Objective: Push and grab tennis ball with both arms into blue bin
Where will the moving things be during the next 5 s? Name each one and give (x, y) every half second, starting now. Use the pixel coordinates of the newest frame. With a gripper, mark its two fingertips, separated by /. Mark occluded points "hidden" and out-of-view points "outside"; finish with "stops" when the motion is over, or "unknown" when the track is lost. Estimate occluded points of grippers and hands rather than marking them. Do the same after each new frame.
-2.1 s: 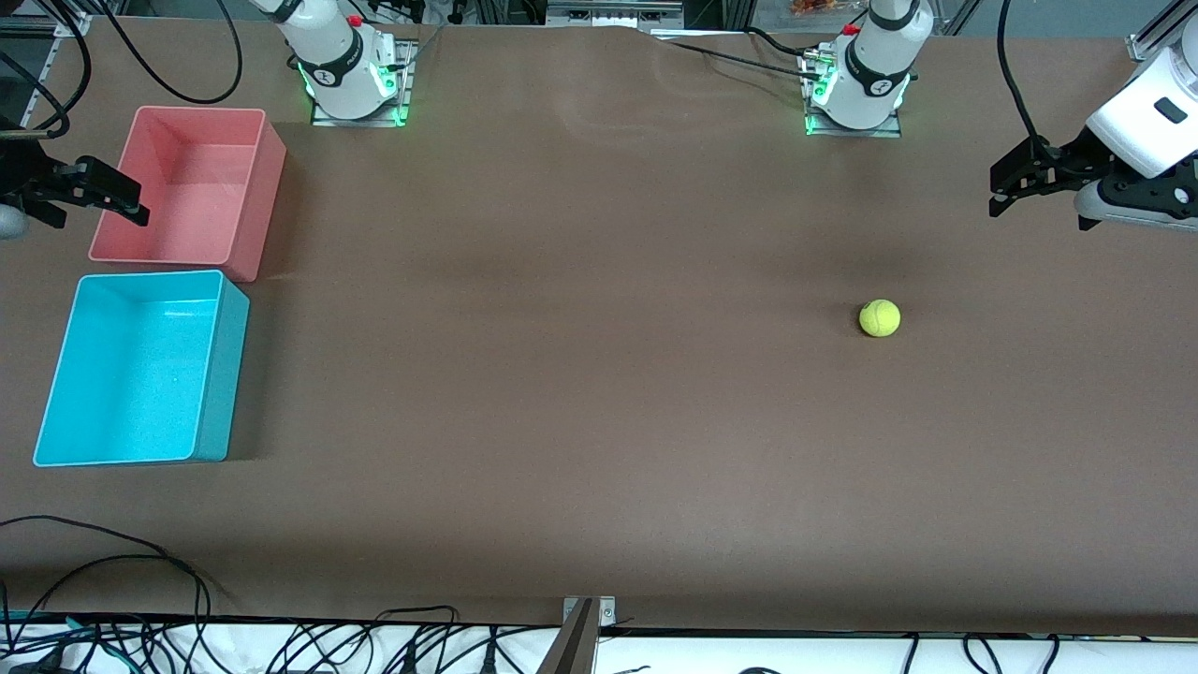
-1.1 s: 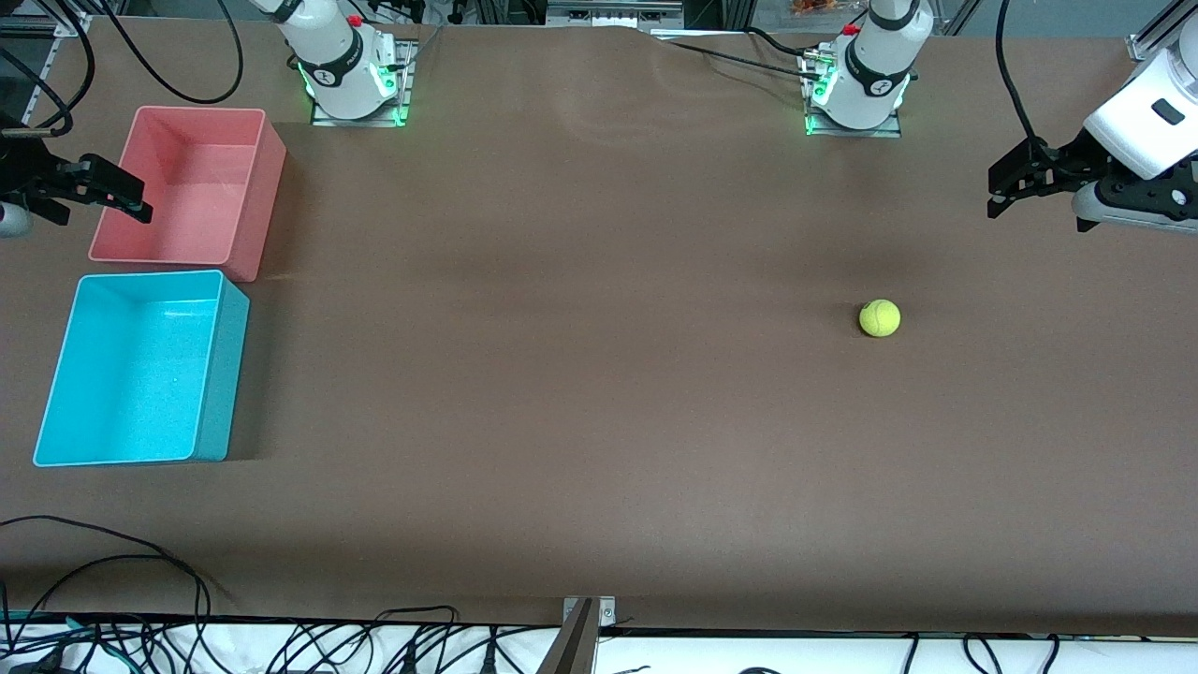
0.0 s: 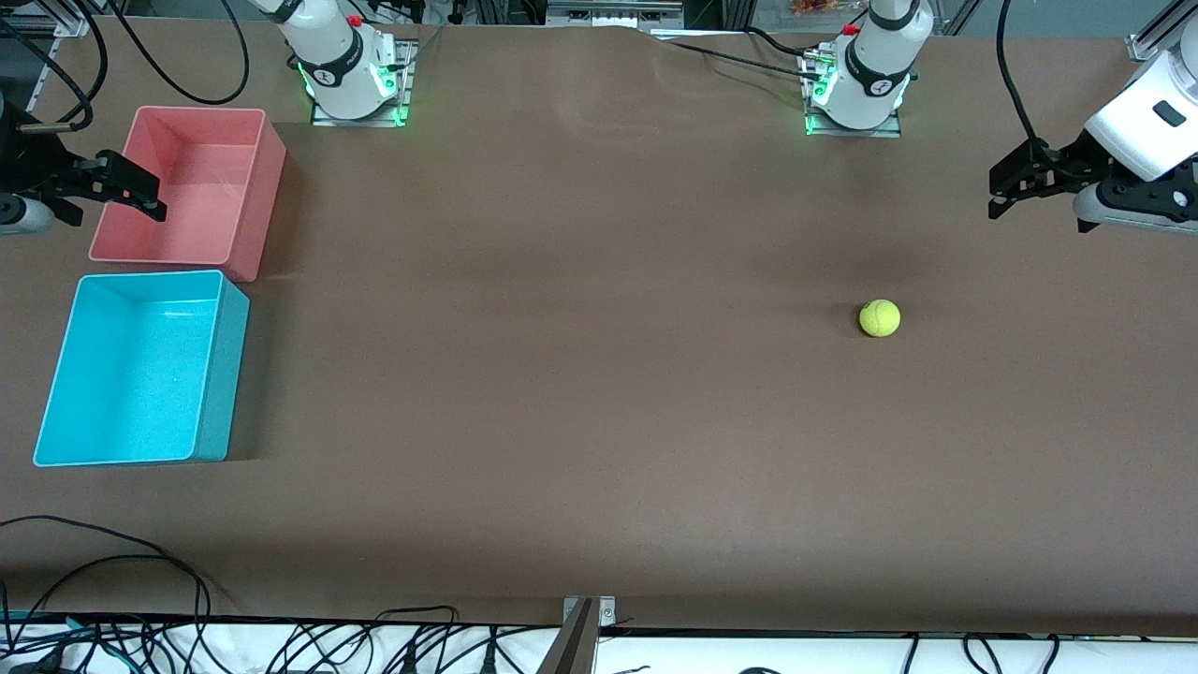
robot's left gripper: (995, 210)/(1077, 222) (995, 210)/(1076, 223) (995, 210)/(1076, 223) (995, 210)/(1076, 223) (999, 209)/(1082, 222) (999, 209)/(1081, 222) (999, 209)/(1081, 222) (999, 209)/(1082, 222) (997, 210)/(1079, 223) (992, 215)/(1074, 227) (969, 253)/(1046, 265)

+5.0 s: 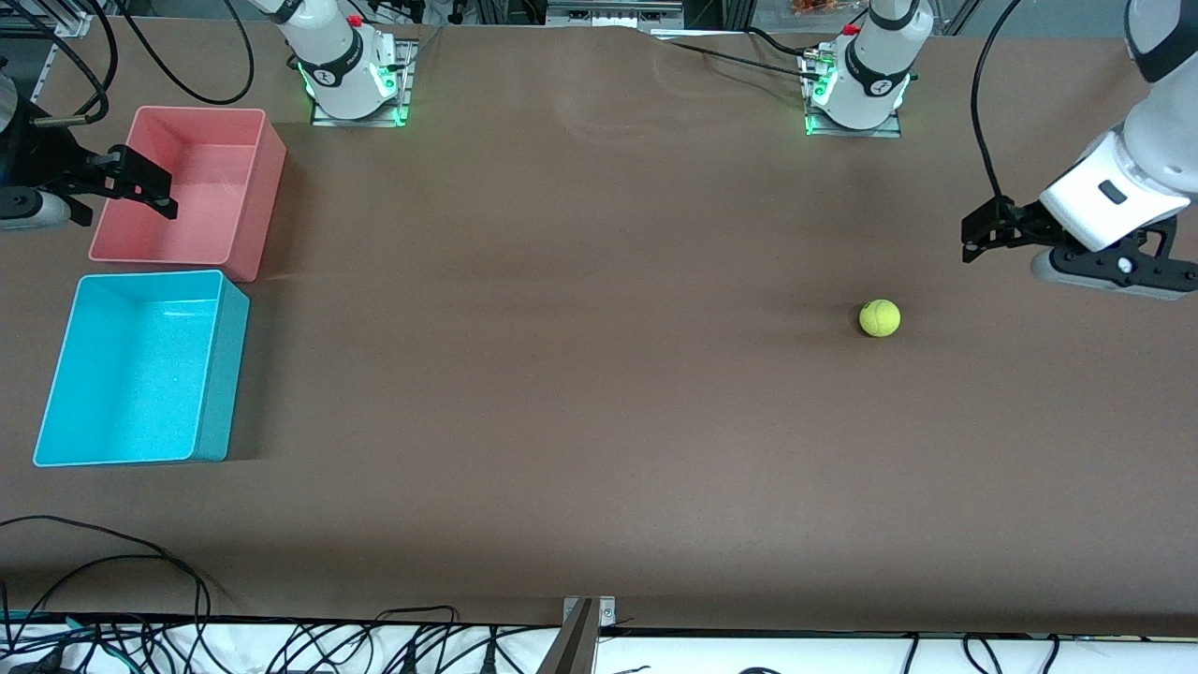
yellow tennis ball: (880, 318) (880, 318) (880, 318) (880, 318) (880, 318) (880, 318) (880, 318) (880, 318) (875, 318) (802, 302) (687, 274)
robot's left gripper: (969, 254)/(1045, 266) (910, 298)/(973, 309) (912, 294)/(972, 302) (895, 308)/(950, 317) (906, 310)/(935, 333) (930, 322)/(931, 323) (930, 332)/(930, 333) (927, 334)/(928, 334) (912, 327)/(913, 327) (827, 325)/(827, 326) (774, 326)/(774, 326)

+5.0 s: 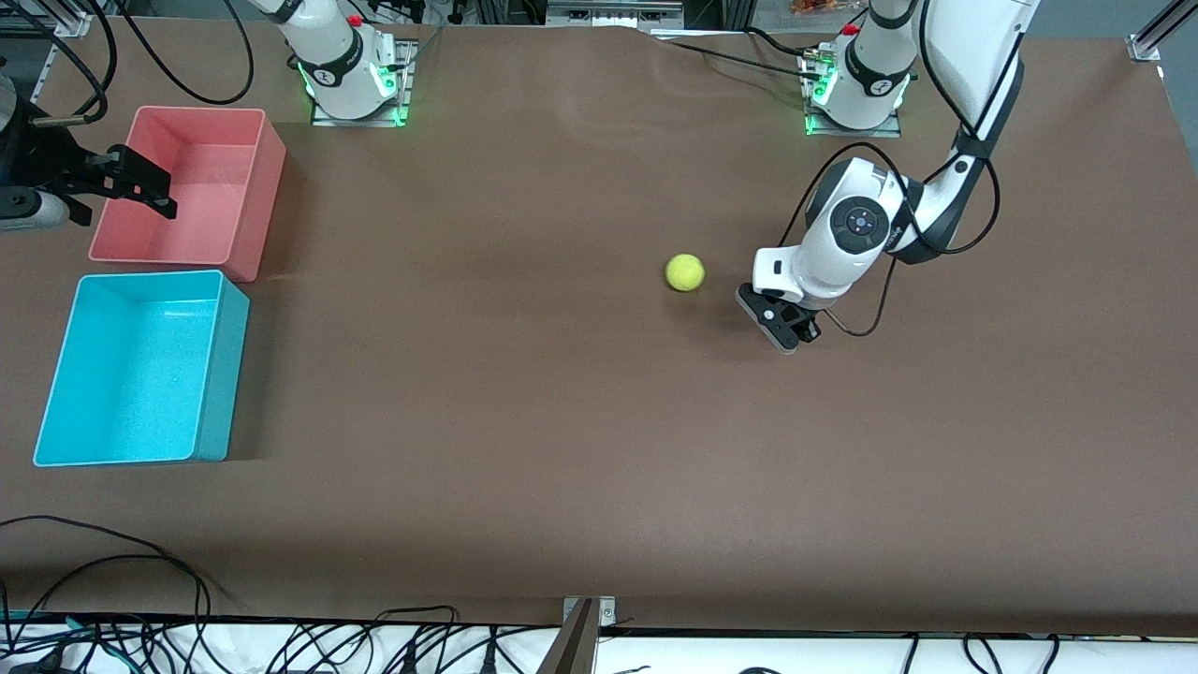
yellow tennis ball: (685, 273) (586, 243) (506, 219) (448, 202) (408, 190) (391, 182) (383, 175) (381, 173) (379, 170) (361, 188) (297, 242)
robot's left gripper: (774, 326)/(774, 326) (781, 328)/(781, 329) (814, 340)/(814, 340) (881, 333)/(882, 335) (908, 301)/(932, 324) (931, 268)/(982, 311) (954, 238)/(1011, 281) (971, 215)/(1042, 250) (977, 173)/(1055, 195) (973, 145)/(1052, 156) (984, 151)/(1066, 162)
robot's right gripper: (92, 218)/(170, 212) (122, 218)/(195, 211) (193, 204)/(254, 196) (266, 200)/(316, 192) (314, 190)/(359, 182) (341, 188)/(382, 181) (352, 185)/(391, 179) (357, 182)/(395, 177) (370, 177)/(394, 175) (359, 198)/(383, 195) (283, 259)/(314, 251)

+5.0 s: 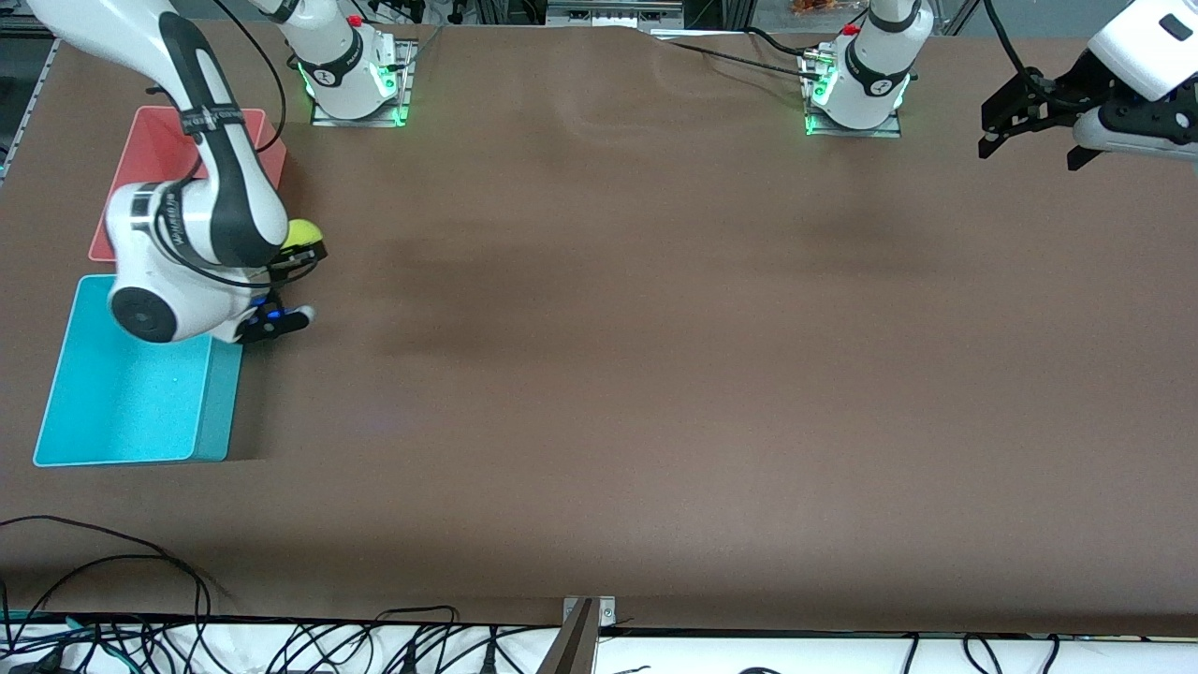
yellow tennis ball: (301, 240) (209, 289) (152, 323) (171, 325) (184, 318) (199, 312) stops
robot's right gripper: (287, 256)/(317, 248) (195, 316)/(233, 303) (129, 345)/(164, 329) (159, 341)/(189, 326) (177, 334)/(204, 321) (167, 339)/(209, 319) (125, 334)/(171, 311) (92, 326)/(149, 296) (77, 334)/(145, 297) (102, 249)/(179, 241) (60, 245)/(133, 245)

